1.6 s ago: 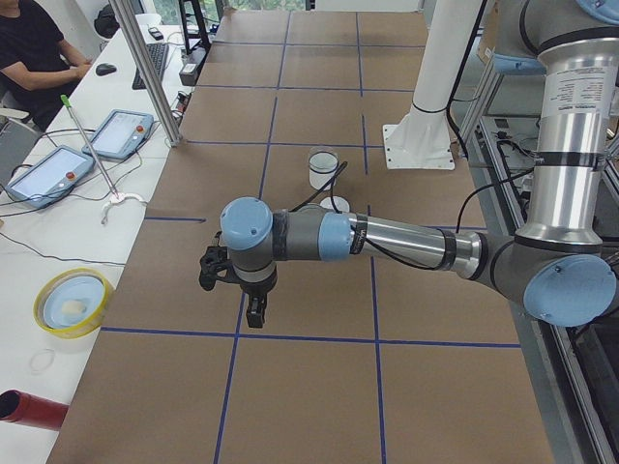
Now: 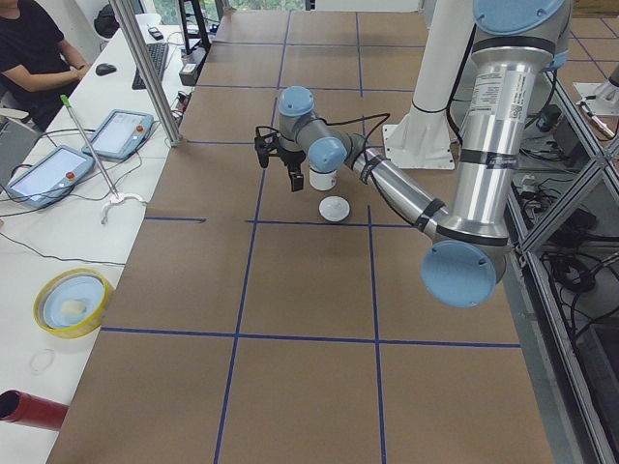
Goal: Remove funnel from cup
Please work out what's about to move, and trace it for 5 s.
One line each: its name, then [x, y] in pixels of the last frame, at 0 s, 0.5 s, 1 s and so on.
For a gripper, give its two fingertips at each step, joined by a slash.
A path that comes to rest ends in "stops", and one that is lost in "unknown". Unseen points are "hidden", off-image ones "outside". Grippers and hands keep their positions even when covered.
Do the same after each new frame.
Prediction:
clear glass funnel: hidden hidden hidden [323, 163] [323, 163] [324, 158] [308, 141] [280, 133] [254, 140] [241, 150] [233, 160]
black two-finger gripper: [296, 191]/[298, 185] [304, 179]/[299, 172] [312, 166]/[300, 159] [318, 155]/[302, 148] [315, 154]/[309, 150] [314, 151]/[311, 148] [296, 134]/[293, 133] [269, 124]/[266, 122] [244, 128]/[241, 126] [232, 138]/[229, 135] [225, 148]/[222, 146]

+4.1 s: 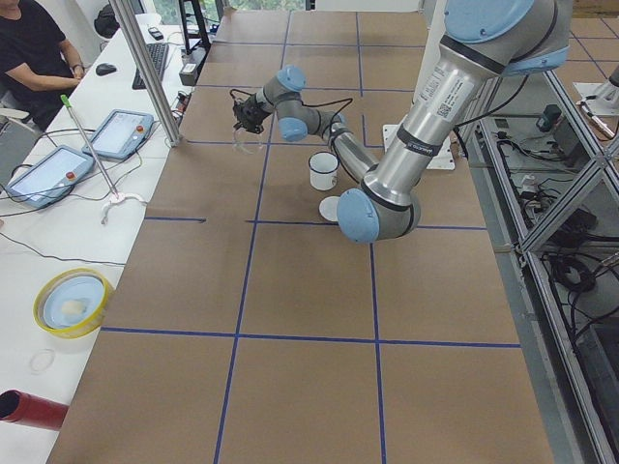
clear glass funnel: [248, 142] [239, 152] [231, 163] [232, 169] [236, 175] [239, 178] stops
black two-finger gripper: [238, 130]/[235, 127] [231, 140]/[227, 138] [223, 151]/[220, 149] [224, 158]/[220, 156] [227, 165]/[224, 163] [231, 170]/[226, 166] [236, 174]/[228, 166] [244, 179]/[235, 166] [263, 186]/[253, 171] [289, 195]/[276, 181] [310, 198]/[296, 185]

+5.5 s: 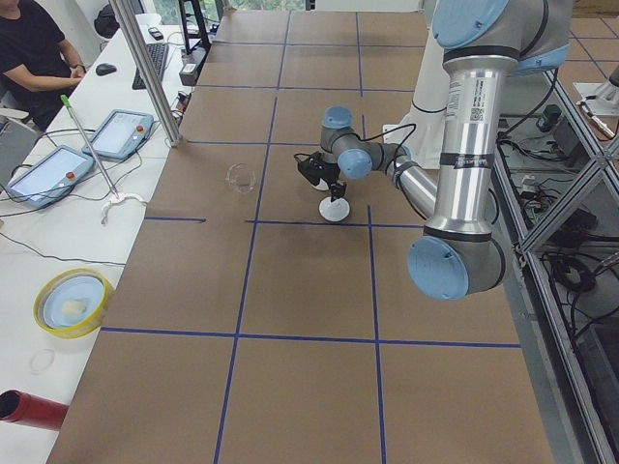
white round lid: [335, 209] [335, 209] [335, 209] [335, 209] [335, 209] [335, 209] [335, 209] [331, 202] [324, 189] [317, 175] [319, 159]
black two-finger gripper: [333, 201]/[317, 188] [337, 203]/[321, 191] [340, 205]/[324, 193] [341, 207]/[326, 196] [341, 208]/[329, 198] [341, 208]/[330, 199] [341, 208]/[331, 200] [337, 201]/[329, 193] [330, 186]/[322, 179] [323, 171]/[315, 165] [324, 155]/[316, 149]

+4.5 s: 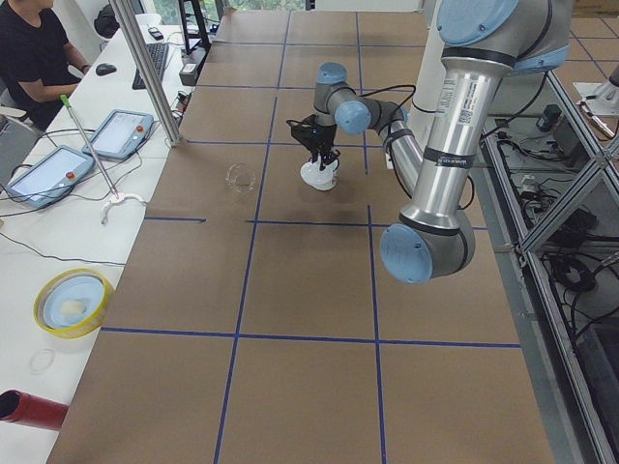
white round lid: [316, 174] [320, 158] stops
black two-finger gripper: [322, 169]/[314, 163] [324, 154]/[316, 148] [325, 152]/[317, 147] [325, 153]/[318, 147] [326, 154]/[318, 148] [326, 154]/[318, 148] [327, 155]/[317, 149] [326, 155]/[316, 148] [326, 154]/[314, 146] [320, 155]/[309, 145] [294, 160]/[293, 152]

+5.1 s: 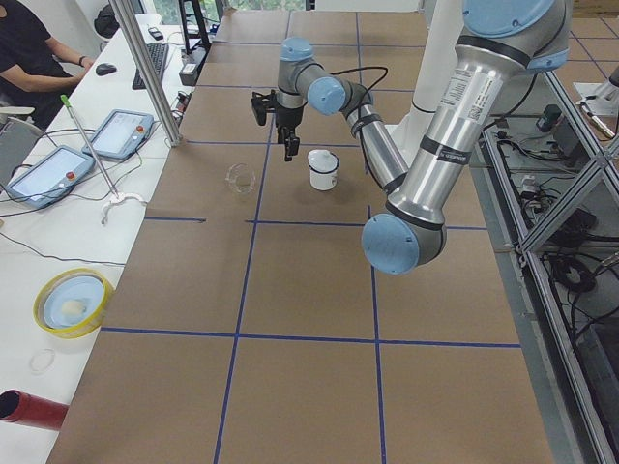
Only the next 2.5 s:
black two-finger gripper: [288, 161]/[289, 154] [281, 237]/[284, 227] [274, 312]/[278, 301] [266, 335]/[270, 324] [258, 339]/[262, 328] [253, 338]/[256, 326]

